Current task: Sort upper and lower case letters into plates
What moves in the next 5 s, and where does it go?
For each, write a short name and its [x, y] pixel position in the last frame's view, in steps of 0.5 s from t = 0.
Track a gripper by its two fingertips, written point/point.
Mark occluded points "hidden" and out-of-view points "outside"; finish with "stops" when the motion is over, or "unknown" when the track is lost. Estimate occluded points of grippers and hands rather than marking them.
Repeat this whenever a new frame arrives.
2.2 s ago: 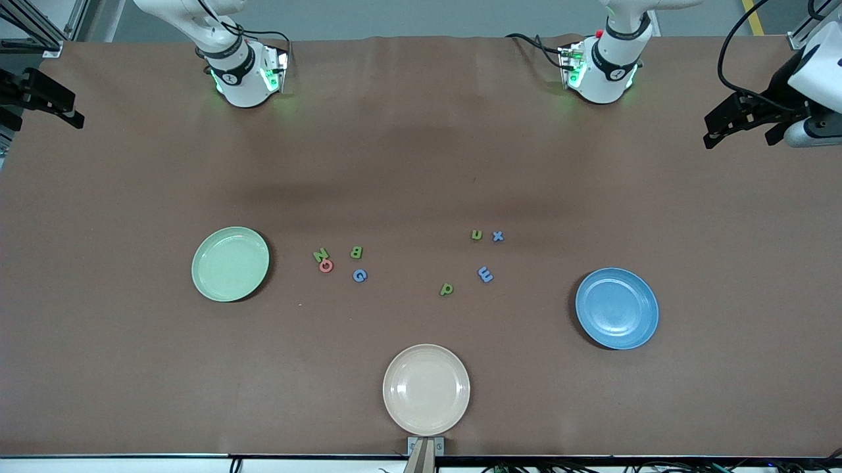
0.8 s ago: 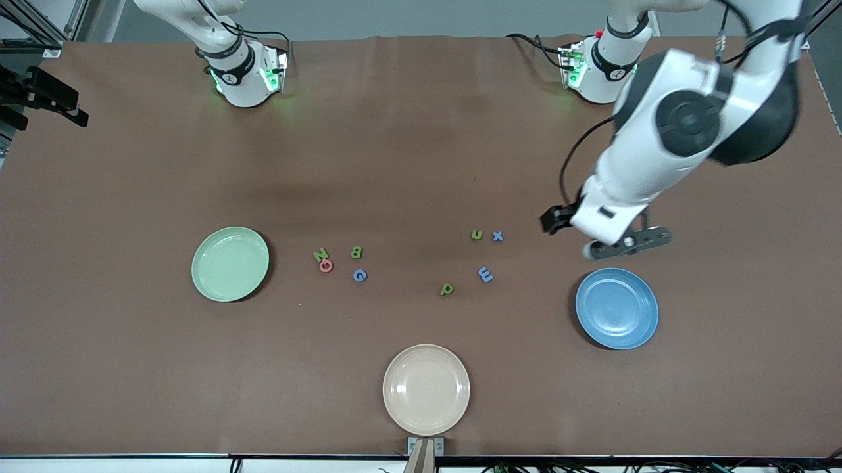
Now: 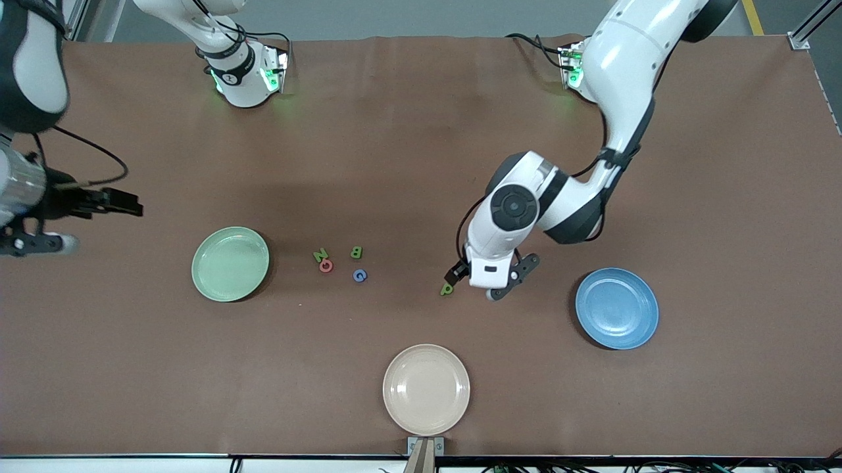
green letter N: [321, 255] [321, 255] [321, 255] [321, 255] hidden hidden hidden hidden hidden [230, 251] hidden
green letter p: [446, 289] hidden hidden hidden hidden hidden hidden hidden hidden [606, 290] [606, 290]
robot's left gripper: [456, 279]/[482, 255] [443, 293]/[463, 273] [440, 295]/[458, 277] [438, 296]/[455, 279] [442, 296]/[452, 286] [477, 309]/[488, 298] [567, 296]/[580, 288] [603, 295]/[619, 285] [572, 303]/[600, 282] [488, 290]/[513, 267] [476, 281]/[493, 267]
robot's right gripper: [96, 215]/[142, 212] [197, 244]/[238, 234] [268, 255]/[303, 242] [287, 263]/[318, 250] [301, 267]/[329, 253] [307, 266]/[334, 253] [317, 262]/[328, 256] [296, 260]/[307, 254] [226, 272]/[237, 265] [226, 260]/[236, 253] [222, 261]/[246, 246]

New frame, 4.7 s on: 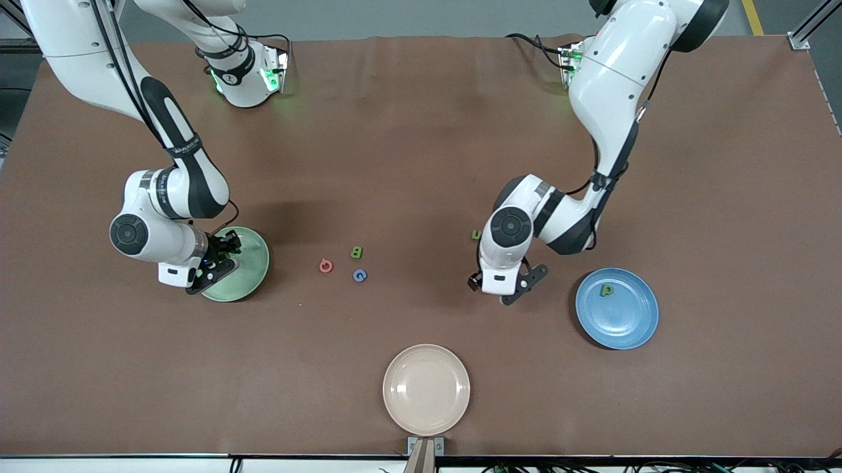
red letter Q: [326, 265] [326, 265] [326, 265] hidden hidden [326, 265] [326, 265] hidden hidden [251, 255] [251, 255]
robot's left gripper: [480, 284]/[505, 264] [477, 281]/[492, 269] [488, 291]/[496, 284] [570, 303]/[579, 297] [630, 301]/[640, 298] [620, 303]/[641, 296] [532, 274]/[563, 259] [481, 244]/[509, 230] [486, 241]/[509, 232] [487, 240]/[504, 234] [493, 243]/[501, 240]
robot's right gripper: [227, 258]/[238, 251] [229, 264]/[260, 249] [271, 265]/[306, 259] [300, 266]/[331, 267] [314, 267]/[341, 267] [318, 266]/[338, 265] [320, 266]/[332, 266] [271, 265]/[284, 263] [241, 257]/[254, 255] [242, 255]/[255, 252] [231, 256]/[264, 251]

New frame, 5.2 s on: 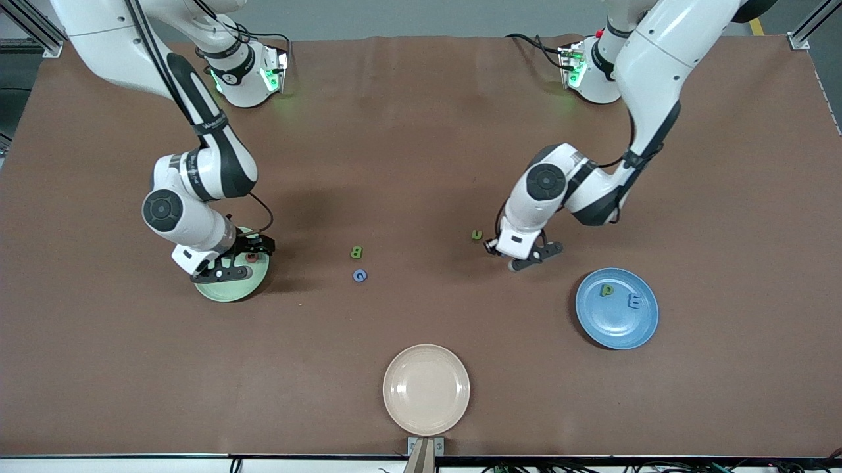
green letter B: [357, 252] [357, 252] hidden [357, 252] [357, 252] [357, 252] hidden hidden hidden [221, 273] [221, 273]
robot's left gripper: [500, 254]/[508, 251] [582, 298]/[590, 295] [603, 304]/[622, 296] [547, 291]/[577, 276] [489, 261]/[513, 241] [471, 244]/[486, 220] [474, 242]/[482, 226] [478, 245]/[483, 237] [538, 282]/[545, 275] [612, 301]/[622, 293] [619, 309]/[655, 296]
robot's right gripper: [237, 257]/[271, 253] [294, 251]/[328, 254] [324, 249]/[357, 255] [346, 245]/[368, 250] [349, 249]/[367, 254] [354, 252]/[363, 254] [306, 259]/[316, 260] [227, 273]/[237, 271] [210, 277]/[220, 274] [212, 275]/[228, 270] [233, 270]/[266, 268]

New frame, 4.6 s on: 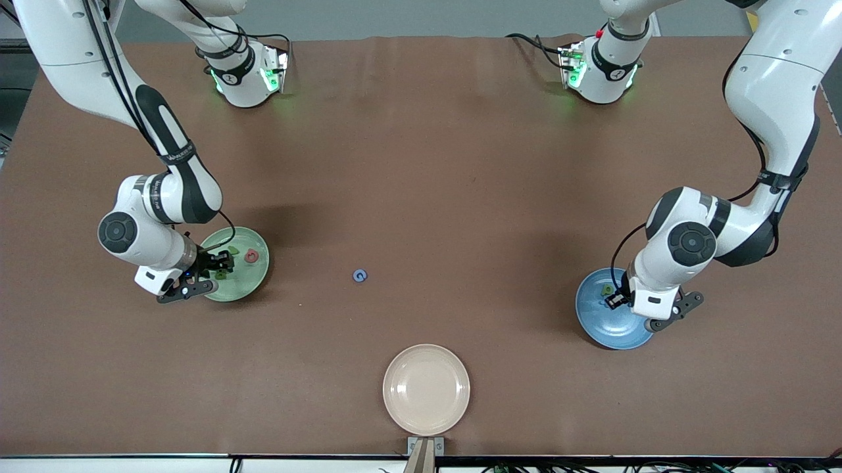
blue letter G: [359, 275] [359, 275] [359, 275] [359, 275] [359, 275] [359, 275] hidden hidden [238, 272] stops
robot's left gripper: [614, 304]/[628, 294] [625, 308]/[664, 294] [667, 248]/[720, 234] [694, 200]/[754, 195] [727, 147]/[786, 147] [728, 141]/[788, 141] [730, 148]/[789, 148] [720, 152]/[779, 152] [715, 159]/[773, 158] [703, 167]/[759, 164] [705, 167]/[761, 164]
robot's right gripper: [209, 275]/[230, 270] [250, 268]/[284, 267] [321, 257]/[353, 265] [345, 266]/[371, 274] [347, 270]/[370, 277] [353, 274]/[366, 277] [332, 281]/[344, 284] [243, 285]/[257, 284] [227, 274]/[240, 273] [230, 273]/[244, 272] [204, 271]/[240, 268]

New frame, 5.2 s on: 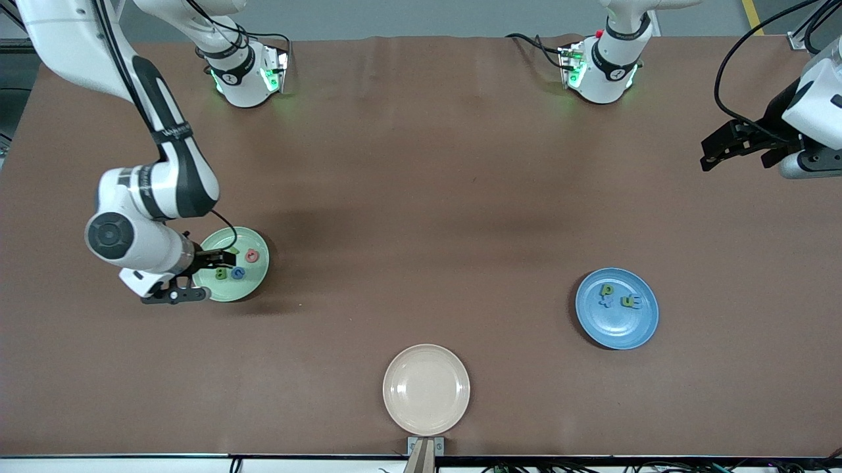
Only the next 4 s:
robot's right gripper: [191, 268]/[229, 265] [112, 250]/[157, 249] [62, 241]/[113, 241] [69, 220]/[118, 219] [51, 212]/[101, 208] [41, 202]/[95, 198] [40, 180]/[94, 177] [36, 165]/[91, 162] [26, 155]/[82, 152]

